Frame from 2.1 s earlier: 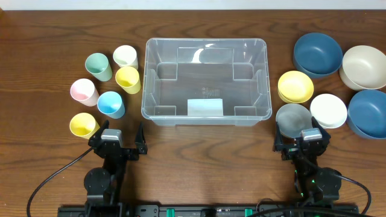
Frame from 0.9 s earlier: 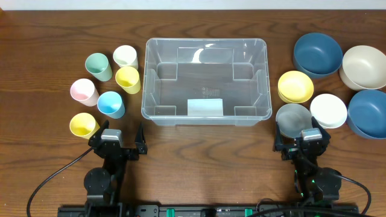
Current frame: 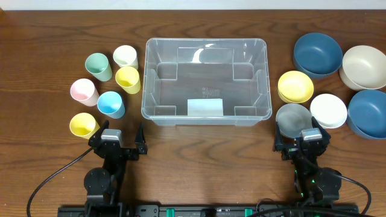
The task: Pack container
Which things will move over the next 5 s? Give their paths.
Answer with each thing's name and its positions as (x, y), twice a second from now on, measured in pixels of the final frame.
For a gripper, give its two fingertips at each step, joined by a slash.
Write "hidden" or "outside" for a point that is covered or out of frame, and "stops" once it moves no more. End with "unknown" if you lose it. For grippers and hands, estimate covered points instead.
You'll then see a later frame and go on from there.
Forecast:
robot's right gripper: (278, 121)/(312, 119) (278, 121)/(312, 119) (278, 121)/(312, 119) (277, 121)/(313, 115) (287, 76)/(326, 66) (276, 59)/(306, 58) (332, 58)/(363, 73) (322, 71)/(343, 85) (325, 66)/(338, 77) (318, 72)/(329, 81) (323, 71)/(328, 75)

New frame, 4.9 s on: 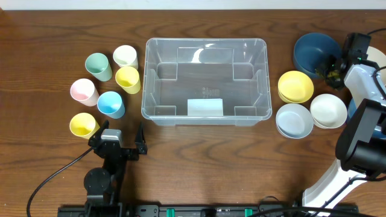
large dark blue bowl: (318, 55) (306, 57) (314, 42) (322, 28) (266, 31) (218, 47) (218, 66) (225, 68) (226, 72) stops
small yellow bowl: (296, 87) (293, 96) stops
small grey bowl: (294, 121) (293, 133) stops
robot's right gripper: (322, 72)/(328, 77) (327, 70)/(327, 70) (328, 67)/(328, 67) (346, 39)/(346, 39) (295, 30)/(295, 30) (238, 45)/(238, 45) (244, 61)/(244, 61) (252, 59)/(252, 59) (252, 58)/(254, 58) (236, 65)/(243, 64) (277, 53)/(291, 55)

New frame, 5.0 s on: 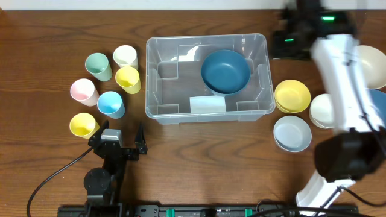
large dark blue bowl: (370, 114) (370, 114) (370, 114) (367, 113) (357, 110) (356, 109) (356, 109) (356, 109) (356, 110) (359, 115) (363, 110)
small yellow bowl: (293, 96) (293, 96) (293, 96) (290, 96) (281, 93) stops
small white bowl: (328, 111) (328, 111) (328, 111) (325, 111) (314, 111) stops
robot's right gripper: (277, 53)/(291, 55) (355, 64)/(367, 72) (377, 75)/outside (372, 102)/(380, 113) (338, 95)/(348, 104) (341, 89)/(352, 98) (329, 85)/(339, 91) (332, 91)/(338, 95) (334, 99)/(336, 100) (341, 102)/(341, 102) (351, 93)/(351, 93)

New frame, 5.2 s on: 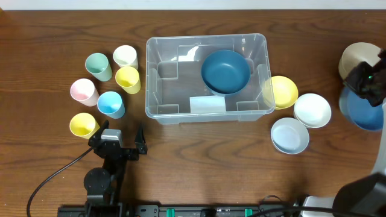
large dark blue bowl: (364, 107) (312, 78) (265, 59) (241, 54) (233, 59) (232, 61) (230, 64) (228, 68) (227, 71) stops
robot's right gripper: (351, 83)/(351, 83) (275, 74)/(275, 74) (232, 74)/(232, 74) (214, 74)/(214, 74) (212, 76)/(212, 76) (212, 75)/(212, 75) (209, 80)/(211, 78) (204, 85)/(221, 73) (266, 33)/(297, 31) (340, 50)/(361, 64) (331, 63)/(353, 70)

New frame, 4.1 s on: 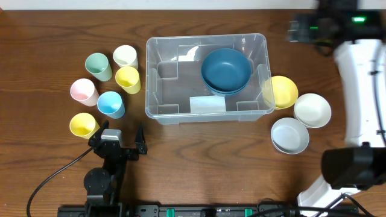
large cream bowl: hidden hidden hidden (363, 71) (365, 83) (358, 66) (305, 28) (237, 49) (231, 59) (227, 67) (227, 68)
robot's right gripper: (301, 32)/(331, 38) (334, 55)/(356, 67) (329, 67)/(349, 72) (339, 68)/(350, 70) (346, 72)/(346, 72) (342, 52)/(342, 52) (274, 27)/(274, 27) (215, 60)/(215, 60) (207, 74)/(207, 74) (207, 78)/(213, 74) (199, 81)/(212, 70)

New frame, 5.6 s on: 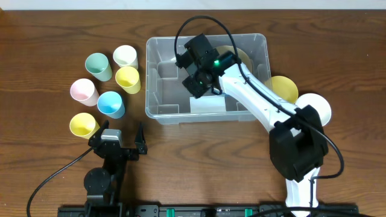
small yellow bowl: (280, 92) (280, 92) (280, 92) (280, 92) (280, 92) (280, 92) (280, 92) (280, 91) (279, 84) (299, 72) (326, 39)
robot's right gripper: (190, 88)/(201, 79) (191, 87)/(201, 78) (196, 84)/(206, 76) (192, 73)/(213, 58) (282, 57)/(316, 61) (294, 69)/(320, 78) (291, 77)/(309, 82) (289, 87)/(302, 90) (297, 87)/(297, 87) (316, 88)/(316, 88) (340, 36)/(340, 36)

